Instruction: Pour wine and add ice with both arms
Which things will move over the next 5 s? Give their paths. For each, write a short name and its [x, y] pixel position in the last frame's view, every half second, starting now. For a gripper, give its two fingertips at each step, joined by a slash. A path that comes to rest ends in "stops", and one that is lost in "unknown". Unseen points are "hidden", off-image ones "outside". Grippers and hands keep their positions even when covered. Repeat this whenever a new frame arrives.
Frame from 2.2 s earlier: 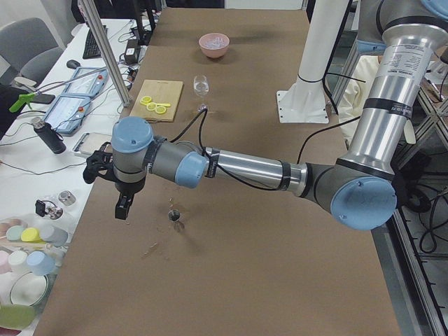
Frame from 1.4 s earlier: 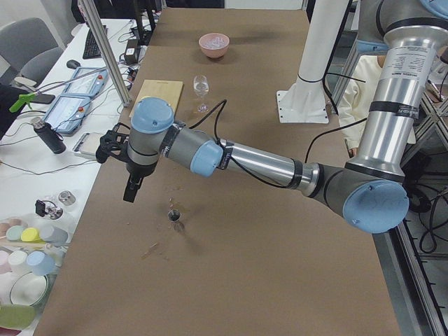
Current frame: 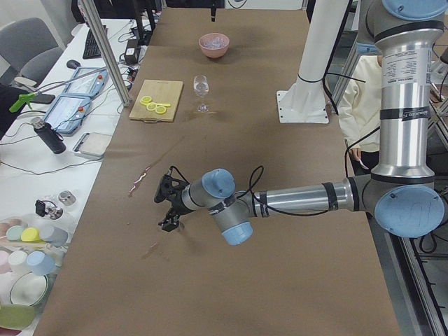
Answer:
robot's left gripper: [160, 224]/[168, 202] [165, 225]/[172, 205] [169, 225]/[175, 206] [171, 229]/[178, 210] [172, 227]/[179, 209] [173, 227]/[180, 209] [173, 228]/[179, 212] [174, 228]/[180, 215] stops
robot's right gripper: [213, 22]/[214, 15] [208, 31]/[209, 24] [210, 35]/[211, 28] [211, 41]/[211, 33] [212, 43]/[212, 35] [212, 45]/[213, 38] [213, 46]/[213, 40] stops

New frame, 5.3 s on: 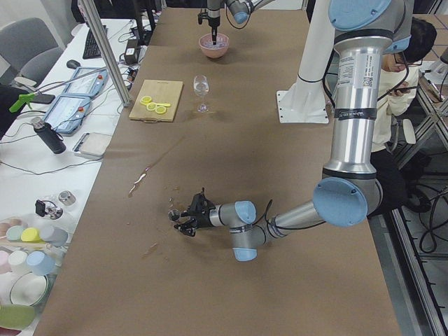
steel jigger: [176, 219] [176, 219] [176, 219] [176, 219] [175, 219] [174, 215] [171, 206] [165, 181] [159, 156] [157, 134] [160, 117]
clear ice cube: [214, 43] [214, 43] [213, 42] [211, 37] [209, 39] [206, 45] [200, 51] [198, 58] [195, 64] [194, 69] hidden
robot's left gripper: [175, 227]/[179, 216] [174, 227]/[178, 217] [174, 227]/[177, 218] [173, 227]/[176, 218] [173, 225]/[176, 219] [173, 223]/[175, 219] [168, 212]/[170, 208] [156, 196]/[158, 192] [153, 169]/[155, 165] [150, 137]/[152, 134] [153, 111]/[155, 110]
robot's right gripper: [215, 45]/[215, 42] [214, 45]/[215, 44] [214, 42]/[214, 41] [212, 35]/[212, 34] [210, 41]/[211, 39] [205, 47]/[206, 45] [199, 53]/[201, 51] [196, 62]/[198, 61] [195, 68]/[196, 67] [194, 72]/[195, 70] [195, 77]/[197, 75]

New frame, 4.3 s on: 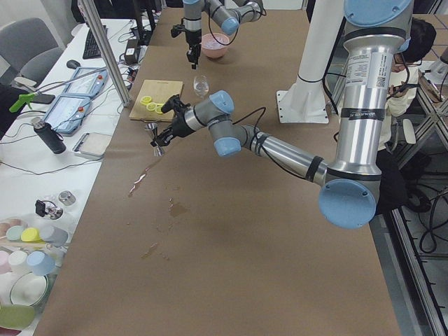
steel jigger: [155, 139] [159, 122] [163, 105] [167, 95] [170, 93] [173, 89] [176, 85] [180, 82] [186, 79] [192, 76] [197, 74]
clear ice cube: [194, 69] hidden hidden hidden [201, 91] stops
robot's left gripper: [152, 146]/[154, 143] [150, 118]/[152, 116] [158, 103]/[160, 102] [164, 99]/[166, 99] [167, 98]/[169, 97] [169, 93]/[171, 93] [171, 91]/[173, 91] [179, 85]/[181, 85] [190, 81]/[191, 81] [195, 81]/[196, 81] [194, 80]/[196, 80]
robot's right gripper: [194, 70]/[195, 68] [195, 76]/[196, 74] [197, 78]/[198, 76] [198, 79]/[199, 77] [198, 79]/[200, 76] [192, 73]/[196, 69] [186, 54]/[189, 48] [188, 32]/[189, 25] [201, 20]/[201, 13] [212, 12]/[212, 5] [218, 9]/[217, 1]

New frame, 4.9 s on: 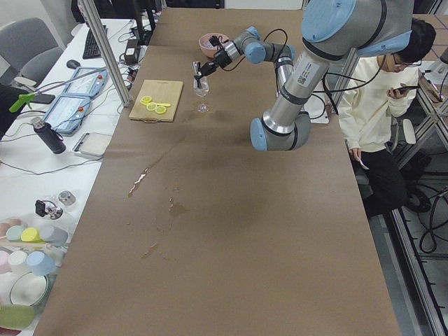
steel jigger: [197, 74] [197, 74] [197, 74] [198, 73] [200, 73] [200, 73] [199, 74] [198, 73] [194, 73] [184, 81] [165, 106]
robot's left gripper: [195, 80]/[196, 80] [194, 78]/[196, 78] [195, 79]/[196, 80] [197, 79]/[199, 81] [198, 79]/[199, 81] [197, 78]/[199, 80] [197, 79]/[198, 81] [196, 77]/[197, 80] [195, 76]/[196, 78] [183, 82]/[184, 82] [163, 110]/[165, 109]

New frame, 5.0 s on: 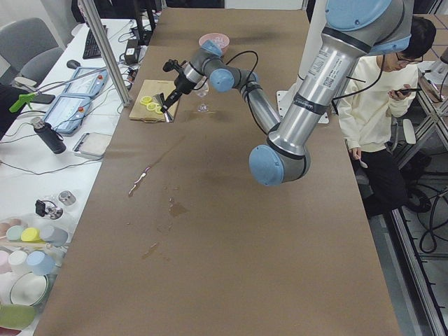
steel jigger: [163, 108] [159, 140] [156, 166] [156, 181] [156, 195] [158, 207] [159, 218] [162, 224] [165, 228] [167, 229] [169, 231]
robot's left gripper: [162, 113]/[164, 112] [156, 146]/[158, 144] [156, 177]/[157, 173] [159, 204]/[160, 200] [158, 206]/[160, 202] [157, 214]/[159, 209] [159, 226]/[161, 222] [164, 234]/[165, 229] [164, 234]/[166, 230] [164, 237]/[167, 228] [166, 239]/[171, 226]

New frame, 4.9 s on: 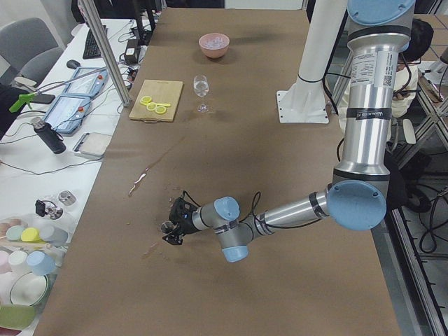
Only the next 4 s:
robot's left gripper: [165, 239]/[169, 226] [185, 242]/[190, 226] [199, 250]/[204, 228] [189, 239]/[194, 215] [181, 223]/[186, 198] [181, 211]/[187, 186] [182, 209]/[187, 184] [182, 215]/[186, 189] [180, 224]/[184, 198]

